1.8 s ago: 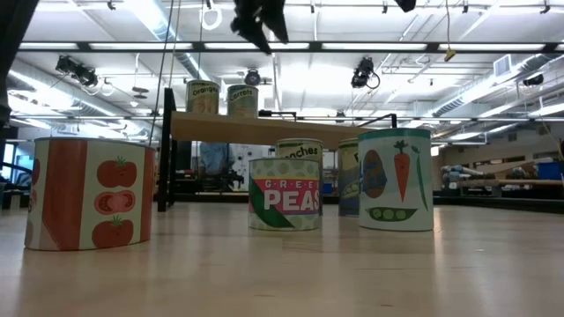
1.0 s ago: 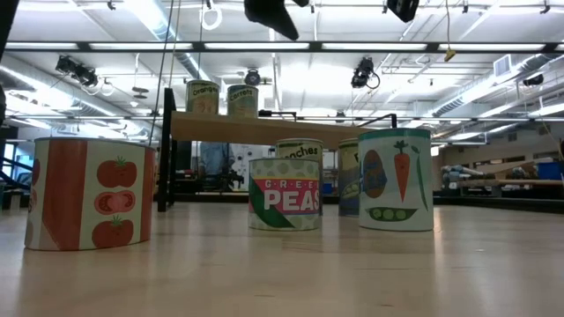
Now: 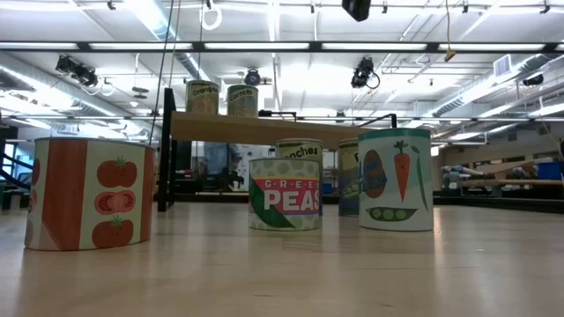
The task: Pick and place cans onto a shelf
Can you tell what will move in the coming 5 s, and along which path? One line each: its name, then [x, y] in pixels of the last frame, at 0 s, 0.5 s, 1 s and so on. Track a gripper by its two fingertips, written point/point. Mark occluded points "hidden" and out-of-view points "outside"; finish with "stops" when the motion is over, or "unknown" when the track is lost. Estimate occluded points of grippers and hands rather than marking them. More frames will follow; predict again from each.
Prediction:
robot's left gripper: outside outside [132, 10]/outside [116, 39]/[112, 26] [108, 29]/[106, 26] [109, 30]/[108, 28] [108, 35]/[107, 33] [106, 38]/[105, 36] [104, 40]/[103, 37] [102, 43]/[102, 41] [99, 41]/[98, 39]
robot's right gripper: outside outside outside outside outside [273, 61]/[280, 72] [298, 97]/[311, 112] [294, 112]/[311, 126] [279, 130]/[303, 138] [276, 129]/[301, 136] [279, 141]/[305, 148]

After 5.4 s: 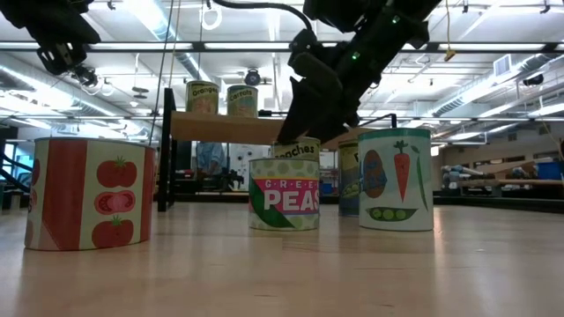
peaches can: [296, 176] [298, 177] [295, 143] [293, 109] [290, 76] [299, 77] [301, 86] [290, 102] [279, 107] [275, 107] [272, 105]
robot's left gripper: [98, 41]/[97, 39] [97, 41]/[96, 38] [97, 41]/[96, 39] [97, 41]/[96, 38] [100, 32]/[99, 30] [122, 40]/[122, 39] [136, 49]/[136, 48] [139, 56]/[140, 54] stops
robot's right gripper: [280, 143]/[300, 151] [286, 147]/[302, 154] [264, 108]/[277, 125] [270, 91]/[278, 114] [288, 34]/[294, 66] [292, 24]/[294, 45] [306, 64]/[307, 78] [286, 81]/[289, 91] [276, 87]/[275, 96] [274, 88]/[273, 96] [271, 86]/[269, 95]

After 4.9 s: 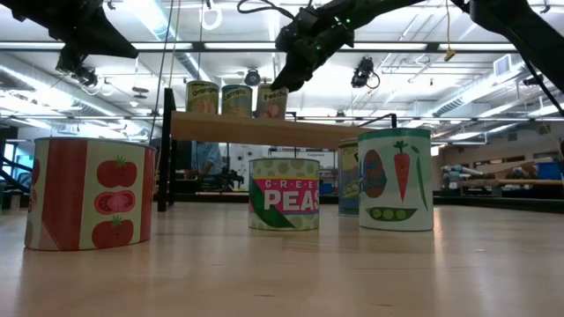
robot's left gripper: [139, 56]/[139, 54] [139, 55]/[139, 54] [137, 55]/[137, 54] [137, 56]/[137, 55] [135, 55]/[135, 54] [135, 55]/[135, 54] [135, 56]/[135, 55] [129, 61]/[129, 60] [125, 65]/[125, 60] [120, 67]/[119, 62] [120, 68]/[119, 62]
robot's right gripper: [271, 86]/[269, 94] [270, 85]/[269, 94] [281, 75]/[283, 83] [292, 106]/[295, 114] [281, 108]/[284, 112] [285, 110]/[288, 114] [298, 84]/[299, 95] [304, 56]/[305, 75] [309, 47]/[315, 68] [276, 21]/[283, 41] [307, 43]/[315, 68]

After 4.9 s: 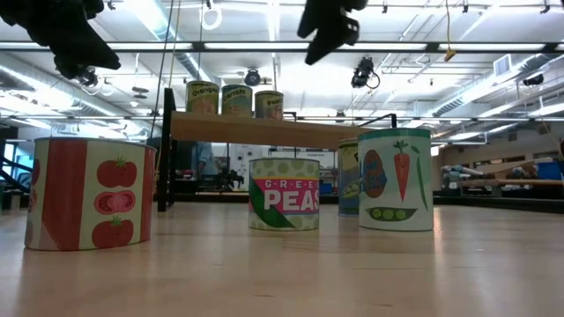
yellow and blue pineapple can: [361, 177] [361, 177] [361, 177] [361, 177] [361, 177] [361, 177] [361, 177] [361, 177] [357, 155] [349, 100] [341, 46]
robot's right gripper: [301, 39]/[308, 64] [326, 76]/[335, 98] [333, 78]/[340, 105] [336, 79]/[337, 104] [343, 95]/[340, 108] [351, 132]/[350, 140] [356, 144]/[352, 149] [359, 164]/[356, 167] [354, 159]/[352, 164] [343, 86]/[340, 103] [335, 28]/[335, 49]

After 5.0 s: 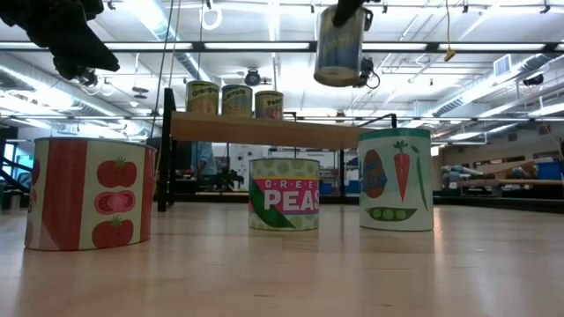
yellow and blue pineapple can: [341, 46] [331, 90] [313, 108] [307, 111] [306, 111] [306, 110] [306, 111] [308, 112] [304, 112] [299, 113] [297, 113]
robot's right gripper: [335, 28]/[335, 49] [326, 79]/[329, 88] [309, 101]/[309, 105] [302, 105]/[300, 108] [300, 106]/[300, 110] [307, 103]/[309, 107] [317, 109]/[319, 111] [329, 113]/[330, 115] [321, 112]/[325, 112] [314, 110]/[318, 109] [312, 109]/[317, 108]

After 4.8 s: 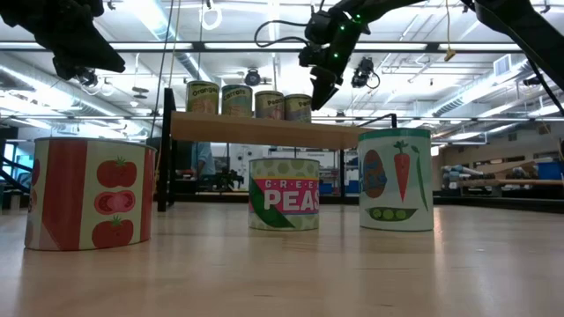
robot's left gripper: [125, 70]/[125, 65] [125, 70]/[125, 65] [124, 71]/[124, 66] [121, 74]/[121, 69] [119, 74]/[119, 69] [115, 73]/[114, 67] [71, 34]/[61, 21] [50, 47]/outside [32, 27]/outside [5, 75]/outside outside
robot's right gripper: [311, 108]/[316, 107] [321, 107]/[326, 106] [323, 96]/[327, 102] [299, 32]/[298, 60] outside/[307, 30] [341, 21]/[336, 55] [379, 31]/[367, 58] outside/[407, 33] [469, 8]/[438, 39] [457, 8]/[428, 37] [448, 13]/[421, 38]

